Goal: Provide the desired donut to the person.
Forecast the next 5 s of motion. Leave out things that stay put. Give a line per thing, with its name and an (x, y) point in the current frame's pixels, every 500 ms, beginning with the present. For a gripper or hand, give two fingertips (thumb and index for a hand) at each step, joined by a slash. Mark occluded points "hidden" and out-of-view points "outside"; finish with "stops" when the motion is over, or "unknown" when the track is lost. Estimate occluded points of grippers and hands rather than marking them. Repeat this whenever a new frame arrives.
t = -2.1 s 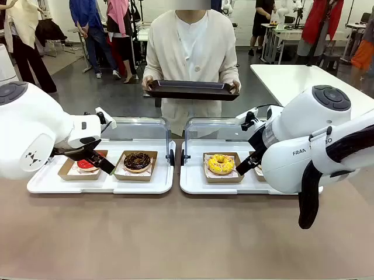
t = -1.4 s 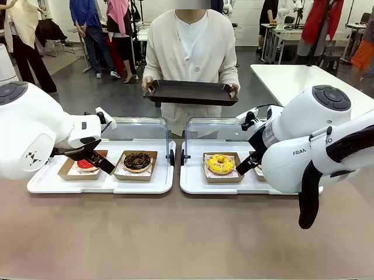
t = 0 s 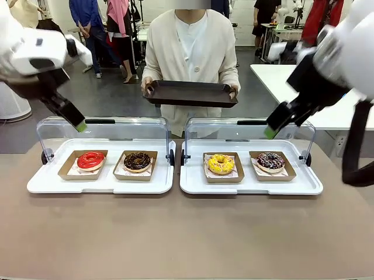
hand on the left: (151, 86)/(148, 94) (151, 85)/(148, 93) (151, 85)/(148, 93) (151, 84)/(149, 92) (151, 83)/(149, 91) (151, 82)/(149, 91) (151, 82)/(149, 91) (146, 82)/(145, 92) (118, 77)/(121, 89) (79, 80)/(79, 95) (70, 93)/(65, 112)
hand on the right: (232, 89)/(230, 97) (232, 88)/(230, 96) (232, 88)/(231, 96) (233, 87)/(232, 95) (232, 85)/(231, 94) (231, 83)/(231, 93) (230, 84)/(231, 94) (230, 84)/(230, 94) (230, 84)/(230, 94) (229, 82)/(230, 92) (227, 81)/(228, 91)
robot's left gripper: (83, 130)/(61, 113) (79, 124)/(57, 107) (70, 132)/(59, 116) (3, 127)/(25, 114) outside outside outside outside stops
robot's right gripper: (294, 126)/(267, 136) (301, 118)/(274, 129) (304, 121)/(279, 130) (355, 134)/(363, 135) outside outside outside stops

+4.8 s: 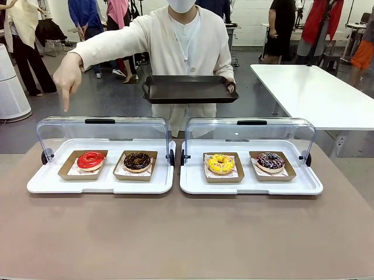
black serving tray: (191, 89) (187, 88) (183, 90) (183, 90) (185, 90) (187, 90) stops
hand on the left: (71, 92)/(65, 111) (68, 94)/(63, 113) (66, 95)/(61, 115) (67, 94)/(63, 113) (71, 93)/(67, 112) (75, 92)/(71, 110) (78, 91)/(75, 109) stops
hand on the right: (228, 81)/(229, 91) (225, 81)/(226, 91) (221, 81)/(222, 91) (221, 81)/(222, 91) (224, 81)/(225, 91) (227, 82)/(228, 91) (230, 82)/(231, 92) stops
robot's left gripper: outside outside outside outside/(11, 113) (39, 165)/(49, 145) (47, 173)/(58, 153) (47, 173)/(58, 153) (56, 180)/(67, 160) (62, 181)/(72, 163) (62, 184)/(72, 166) (67, 180)/(70, 174)

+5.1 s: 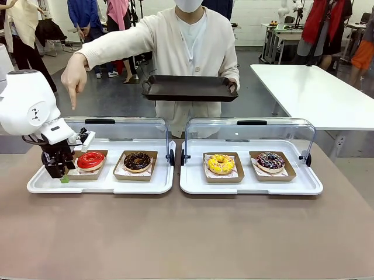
red glazed donut in cardboard box: (84, 164) (86, 164) (83, 164) (75, 160) (56, 140) (54, 124) (51, 108) (51, 108) (54, 106) (95, 73) (123, 84)
black serving tray: (190, 89) (191, 90) (188, 91) (186, 91) (186, 90) (184, 89) (181, 87) (175, 102) (174, 110) (172, 108) (171, 108)
hand on the left: (78, 92)/(74, 110) (87, 93)/(84, 101) (130, 88)/(126, 95) (143, 82)/(141, 91) (143, 81)/(140, 91) (141, 81)/(137, 89) (139, 80)/(134, 88) (128, 89)/(120, 100) (124, 97)/(119, 107) (122, 95)/(116, 106) (120, 95)/(115, 106)
hand on the right: (230, 81)/(231, 91) (231, 82)/(232, 93) (229, 83)/(230, 94) (228, 83)/(229, 93) (229, 82)/(230, 93) (229, 80)/(231, 91) (229, 78)/(231, 89) (232, 86)/(234, 106) (227, 94)/(233, 113) (224, 94)/(230, 111) (223, 93)/(230, 111)
robot's left gripper: (65, 183)/(72, 170) (68, 180)/(70, 175) (68, 178)/(68, 178) (57, 171)/(57, 171) (14, 147)/(14, 147) (15, 120)/(16, 119) (20, 119)/(20, 118) (19, 118)/(19, 118) (20, 114)/(20, 114) (60, 81)/(60, 81) (109, 86)/(109, 86)

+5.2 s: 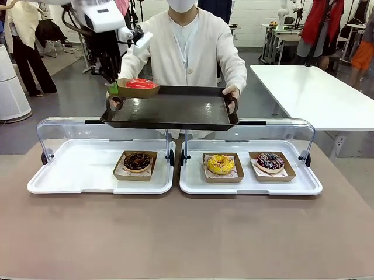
red glazed donut in cardboard box: (134, 88) (136, 95) (137, 102) (134, 102) (132, 102) (136, 100) (145, 96) (152, 93) stops
black serving tray: (171, 108) (171, 108) (171, 108) (168, 108) (166, 107) (169, 105) (174, 100) (178, 97) stops
hand on the left: (120, 95)/(115, 106) (119, 95)/(114, 106) (118, 95)/(113, 106) (115, 95)/(110, 106) (113, 95)/(108, 105) (116, 90)/(112, 101) (128, 88)/(124, 97) (138, 87)/(134, 94) stops
hand on the right: (223, 92)/(230, 110) (223, 92)/(229, 110) (222, 92)/(229, 110) (219, 92)/(226, 109) (217, 91)/(224, 109) (219, 91)/(225, 106) (219, 90)/(224, 102) (218, 89)/(223, 98) stops
robot's left gripper: (115, 92)/(115, 91) (119, 106)/(124, 100) (120, 105)/(126, 98) (116, 104)/(126, 91) (115, 103)/(127, 89) (62, 105)/(80, 89) (30, 141)/(50, 122) (30, 140)/(50, 121) (30, 140)/(50, 121) (31, 138)/(52, 120) (12, 112)/(36, 98)

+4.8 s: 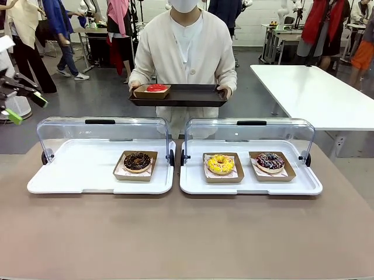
red glazed donut in cardboard box: (152, 91) (152, 92) (153, 92) (153, 93) (153, 92) (150, 91) (147, 91) (144, 91) (146, 91) (150, 92) (152, 91)
black serving tray: (178, 95) (179, 96) (179, 96) (179, 98) (178, 96) (175, 95) (172, 94) (169, 93) (171, 94) (174, 94) (177, 94)
hand on the left: (138, 85)/(134, 93) (138, 86)/(135, 94) (138, 86)/(135, 94) (139, 87)/(135, 95) (139, 85)/(135, 93) (137, 85)/(133, 93) (133, 85)/(130, 93) (130, 86)/(127, 94) (133, 86)/(129, 94) (136, 86)/(132, 93) (138, 85)/(134, 93)
hand on the right: (217, 88)/(222, 97) (217, 89)/(222, 98) (218, 89)/(223, 98) (228, 82)/(231, 90) (227, 69)/(230, 75) (223, 70)/(226, 79) (220, 82)/(223, 97) (216, 94)/(220, 115) (218, 96)/(222, 117) (222, 95)/(225, 116) (225, 95)/(228, 115)
robot's left gripper: (20, 121)/(44, 105) (7, 113)/(27, 102) outside/(5, 102) outside stops
robot's right gripper: outside outside outside outside outside outside outside outside outside (336, 89)/(336, 104) (285, 122)/(285, 139)

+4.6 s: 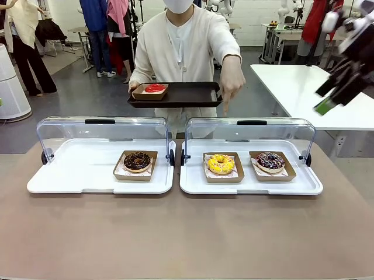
robot's right gripper: (322, 95)/(321, 110) (282, 127)/(283, 145) (282, 132)/(283, 149) (281, 132)/(282, 149) (258, 139)/(263, 159) (237, 147)/(245, 165) (233, 155)/(240, 172) (233, 155)/(240, 171) (235, 162)/(239, 179) (236, 171)/(239, 189) (237, 167)/(240, 185)

